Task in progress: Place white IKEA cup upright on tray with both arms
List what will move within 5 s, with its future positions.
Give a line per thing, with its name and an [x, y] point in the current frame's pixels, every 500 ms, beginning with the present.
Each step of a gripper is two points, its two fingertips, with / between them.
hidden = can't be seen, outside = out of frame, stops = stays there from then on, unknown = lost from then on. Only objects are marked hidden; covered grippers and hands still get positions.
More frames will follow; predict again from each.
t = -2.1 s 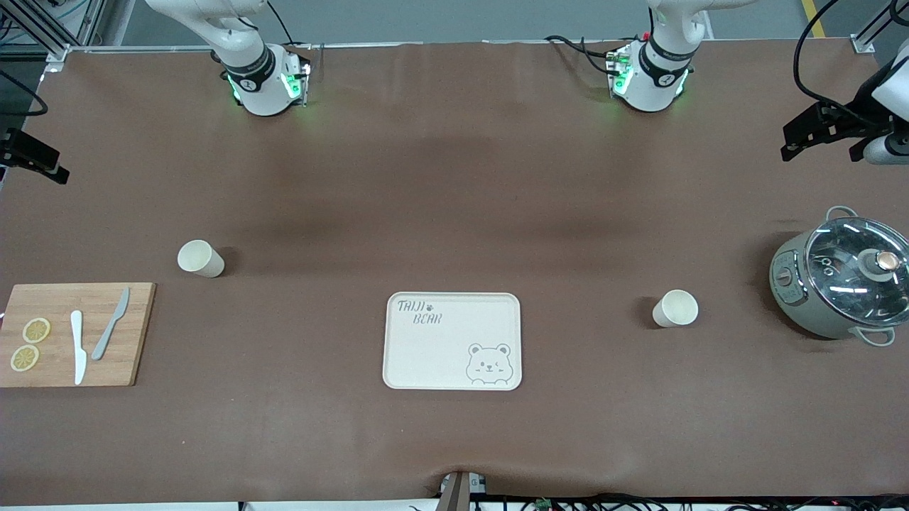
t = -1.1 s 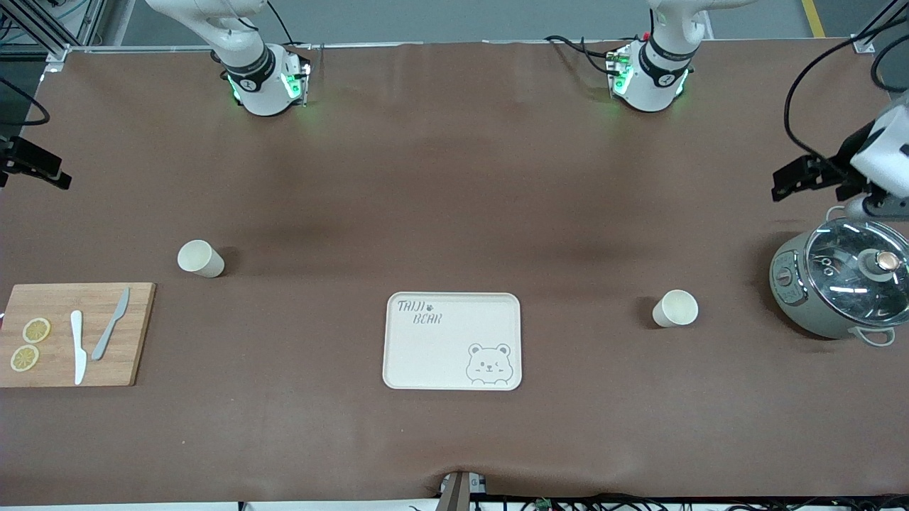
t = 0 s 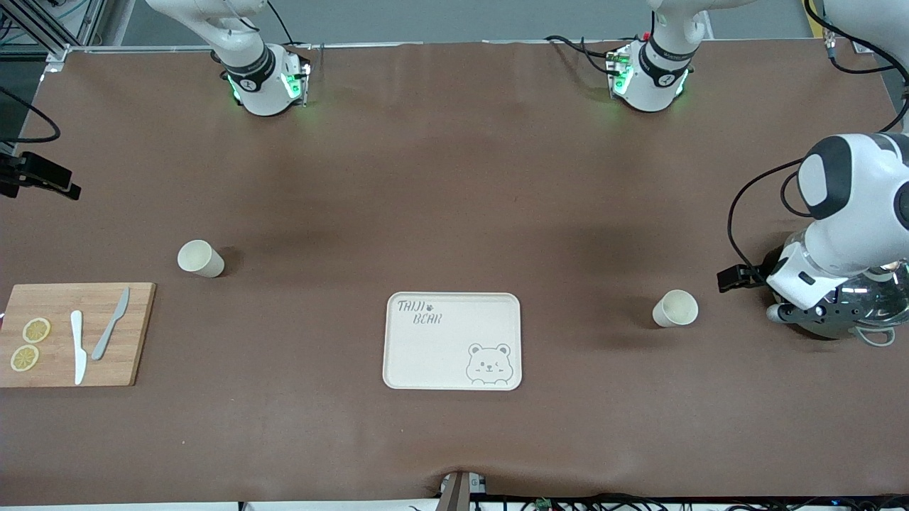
white cup: [675, 308] [675, 308] [675, 308] [671, 309] [666, 310] [645, 312] [603, 314] [562, 319] [525, 322] [508, 318] [503, 317]
robot's left gripper: [723, 288]/[768, 287] [706, 308]/[748, 307] [687, 313]/[725, 312] [684, 307]/[704, 307] [688, 310]/[689, 309] [666, 317]/[667, 317] [624, 318]/[626, 318] [573, 318]/[575, 318] [538, 322]/[539, 321] [517, 314]/[518, 313] [510, 316]/[519, 312]
robot's right gripper: [19, 192]/[77, 194] [33, 200]/[88, 202] [52, 215]/[103, 217] [57, 222]/[105, 227] [61, 228]/[107, 234] [49, 262]/[95, 270] [42, 274]/[86, 283] [61, 279]/[103, 288] [123, 274]/[160, 281] [140, 260]/[174, 267] [152, 255]/[185, 262]

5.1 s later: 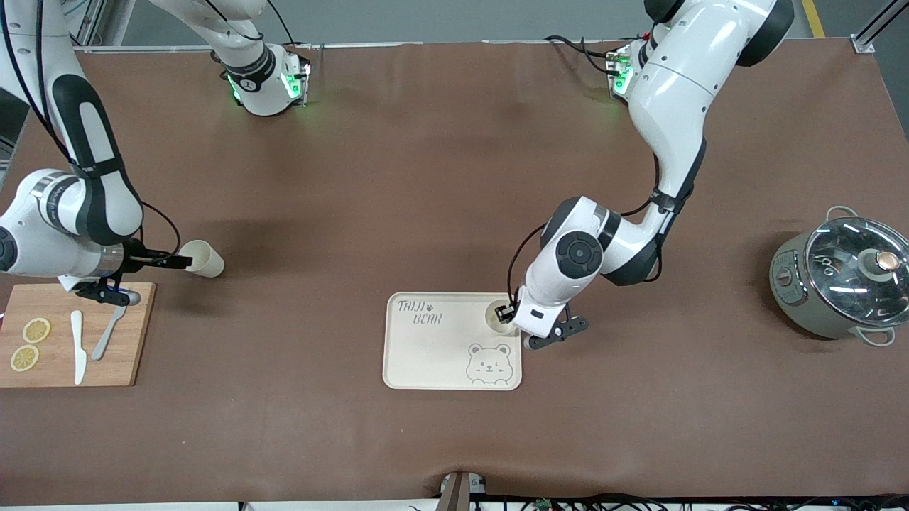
white cup: [200, 258] [208, 266] [215, 274] [257, 284] [323, 298] [389, 311] [405, 315] stops
robot's left gripper: [506, 319]/[523, 312] [503, 332]/[539, 317] [561, 342]/[598, 321] [645, 342]/[683, 320] [726, 335]/[771, 315] [787, 321]/[839, 307] [818, 309]/[874, 298] [843, 291]/[903, 280] [853, 264]/outside [847, 253]/outside [813, 216]/[874, 208]
robot's right gripper: [158, 254]/[188, 261] [179, 253]/[184, 255] [189, 262]/[189, 262] [242, 278]/[243, 279] [321, 293]/[322, 294] [381, 299]/[382, 299] [397, 303]/[397, 304] [404, 299]/[407, 303] [389, 292]/[406, 319] [371, 283]/[391, 316] [304, 283]/[323, 322]

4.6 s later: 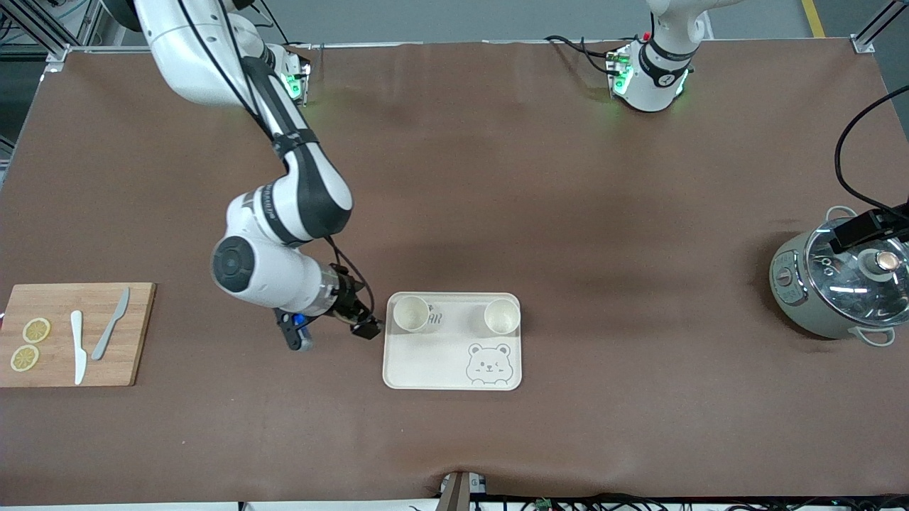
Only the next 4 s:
robot's left gripper: [836, 248]/[896, 237] [814, 205]/[878, 197] [795, 178]/[861, 172] [789, 154]/[855, 148] [787, 146]/[853, 140] [786, 150]/[851, 145] [783, 154]/[846, 149] stops
robot's right gripper: [362, 289]/[381, 325] [272, 279]/[293, 318] [170, 228]/[198, 261] [76, 206]/[120, 218] [37, 183]/[95, 181] [50, 182]/[108, 179] [37, 182]/[97, 180] [28, 181]/[89, 179] [26, 181]/[86, 179]

